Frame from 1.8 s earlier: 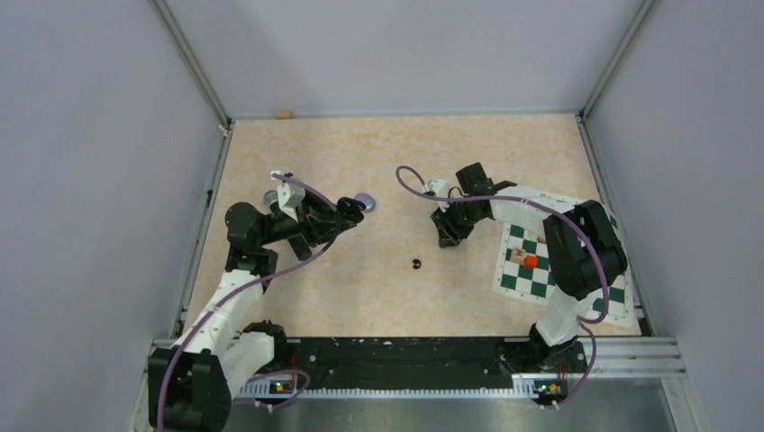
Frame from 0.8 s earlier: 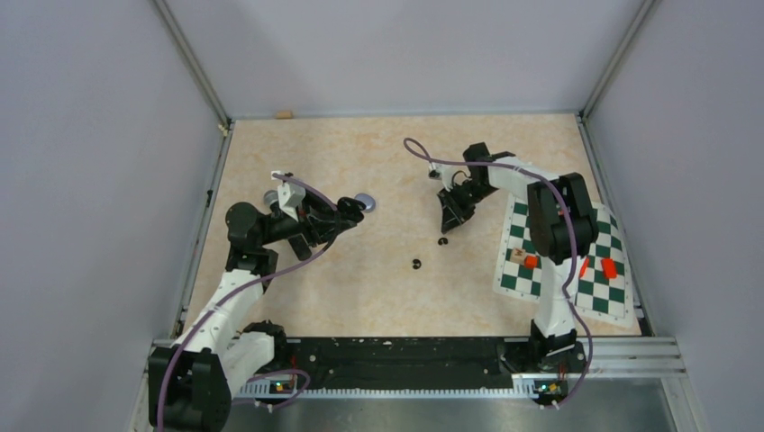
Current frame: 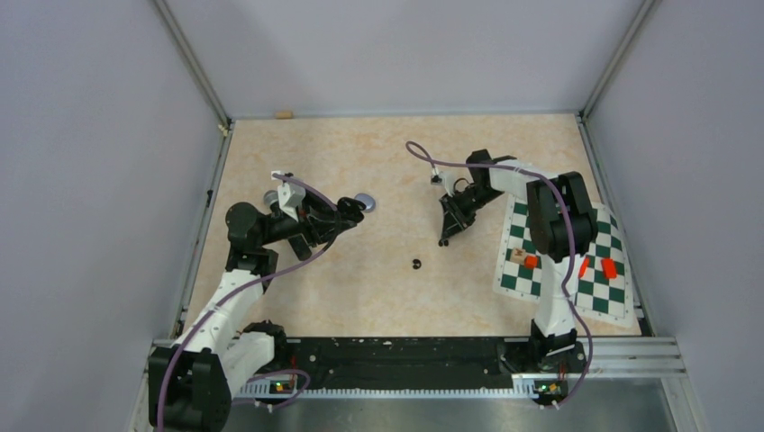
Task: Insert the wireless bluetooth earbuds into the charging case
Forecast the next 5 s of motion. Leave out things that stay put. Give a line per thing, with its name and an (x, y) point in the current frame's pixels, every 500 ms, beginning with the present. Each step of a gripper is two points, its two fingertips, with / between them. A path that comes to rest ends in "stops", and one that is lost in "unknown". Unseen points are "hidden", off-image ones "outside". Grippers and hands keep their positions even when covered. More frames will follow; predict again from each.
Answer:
black earbud: (443, 242) (445, 249) (444, 225) (438, 186) (427, 162) (410, 176) (394, 189) (383, 200) stops
black charging case: (351, 209) (351, 209) (352, 209) (359, 196) (369, 181) (372, 191) (375, 200) (376, 206) stops
robot's left gripper: (353, 212)/(356, 220) (353, 212)/(356, 220) (354, 211)/(357, 220) (359, 202)/(362, 210) (373, 189)/(376, 197) (378, 197)/(380, 204) (378, 205)/(380, 213) (381, 209)/(382, 217) stops
robot's right gripper: (443, 239)/(444, 238) (445, 245)/(445, 245) (445, 222)/(445, 222) (443, 173)/(443, 173) (429, 155)/(429, 154) (406, 176)/(406, 176) (395, 184)/(396, 183) (380, 198)/(381, 198) stops

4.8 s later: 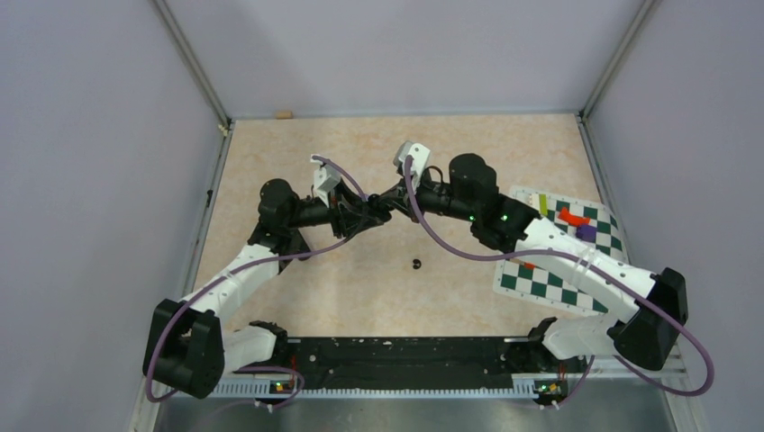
black charging case: (378, 209) (378, 209) (378, 210) (378, 210) (379, 213) (380, 221) (381, 227) stops
robot's left gripper: (382, 211)/(384, 219) (382, 212)/(384, 220) (383, 212)/(384, 220) (383, 213)/(384, 221) (383, 214)/(384, 222) (383, 219)/(384, 227) (383, 236)/(382, 245) (383, 237)/(382, 246) (383, 238)/(382, 247) (383, 239)/(382, 247) (376, 224)/(376, 233)
robot's right gripper: (380, 197)/(380, 197) (380, 197)/(380, 196) (379, 196)/(380, 196) (375, 200)/(375, 200) (374, 204)/(375, 202) (382, 196)/(388, 183) (378, 221)/(386, 193) (377, 221)/(385, 193) (375, 225)/(383, 197) (381, 224)/(389, 194) (413, 191)/(434, 157)

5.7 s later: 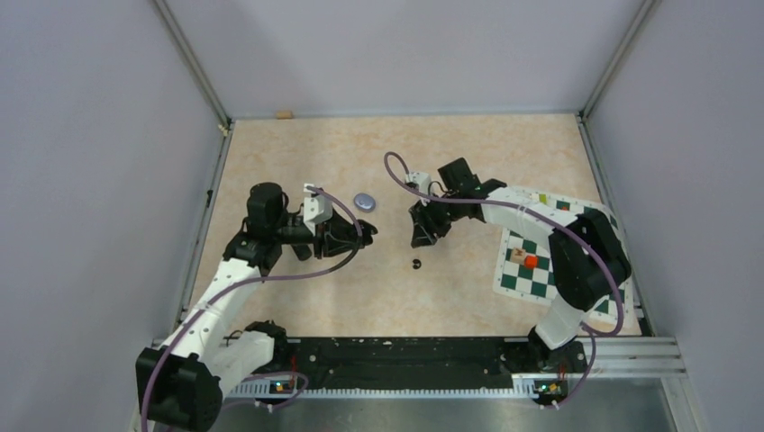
black earbud: (417, 264) (417, 264) (417, 264) (417, 264) (417, 264) (422, 246) (429, 223) stops
robot's right gripper: (413, 244)/(420, 236) (422, 251)/(434, 242) (416, 268)/(425, 250) (415, 270)/(419, 253) (414, 267)/(416, 260) (425, 251)/(427, 245) (427, 225)/(429, 217) (424, 234)/(431, 209) (401, 212)/(408, 178) (378, 249)/(381, 216) (376, 243)/(384, 211)

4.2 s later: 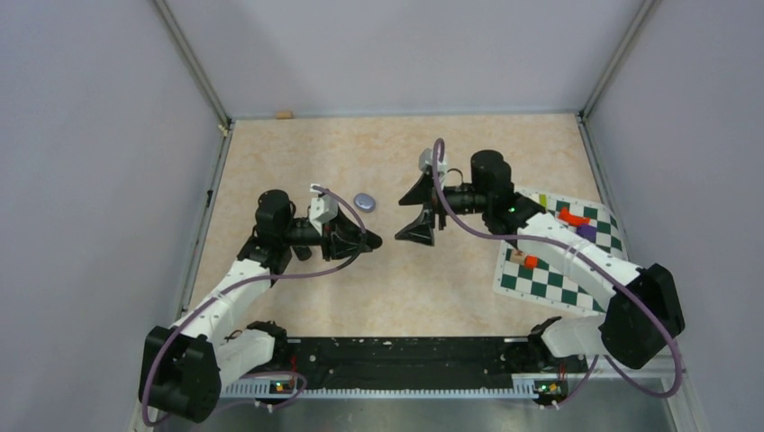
robot's right gripper: (395, 235)/(398, 203) (376, 245)/(383, 213) (379, 238)/(389, 208) (390, 221)/(401, 191) (420, 206)/(435, 200) (446, 215)/(455, 217) (444, 224)/(448, 226) (435, 222)/(437, 223) (433, 222)/(435, 223) (429, 222)/(432, 223) (428, 223)/(428, 223)

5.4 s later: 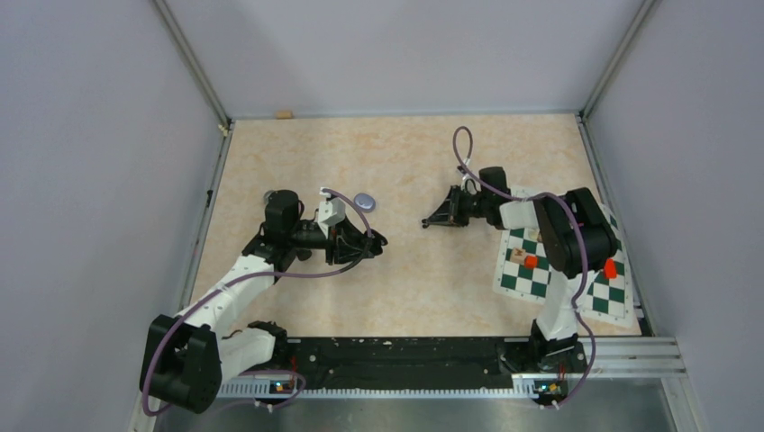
black earbud: (425, 223) (424, 193) (431, 156) (436, 160) (440, 171) (435, 182) (427, 195) (417, 207) (408, 217) (404, 223) (400, 229)
robot's right gripper: (427, 221)/(427, 221) (426, 191)/(426, 191) (434, 154)/(434, 154) (441, 159)/(441, 158) (443, 171)/(443, 170) (440, 180)/(441, 179) (430, 194)/(430, 193) (424, 203)/(424, 202) (411, 216)/(411, 215) (409, 220)/(409, 219) (405, 225)/(405, 224)

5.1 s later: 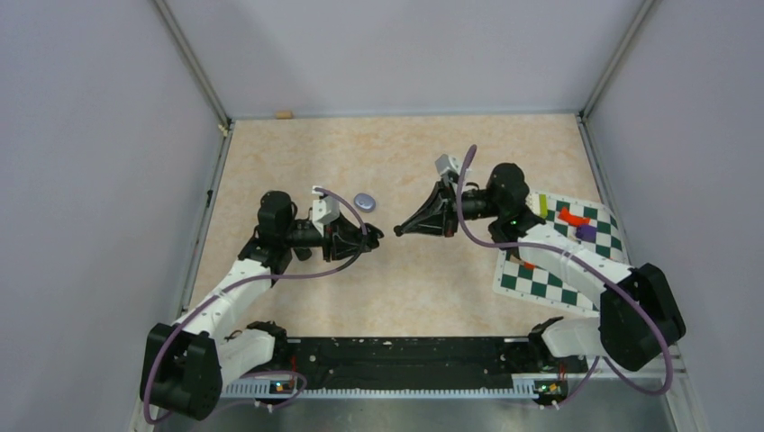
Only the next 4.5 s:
black earbud: (399, 230) (388, 237) (384, 240) (382, 242) stops
robot's right gripper: (401, 228)/(401, 227) (391, 237)/(391, 236) (386, 240)/(386, 239) (385, 241)/(385, 240) (382, 244)/(382, 243) (382, 245)/(382, 243) (382, 246)/(381, 244) (382, 249)/(381, 244) (384, 254)/(382, 244) (386, 255)/(383, 243)

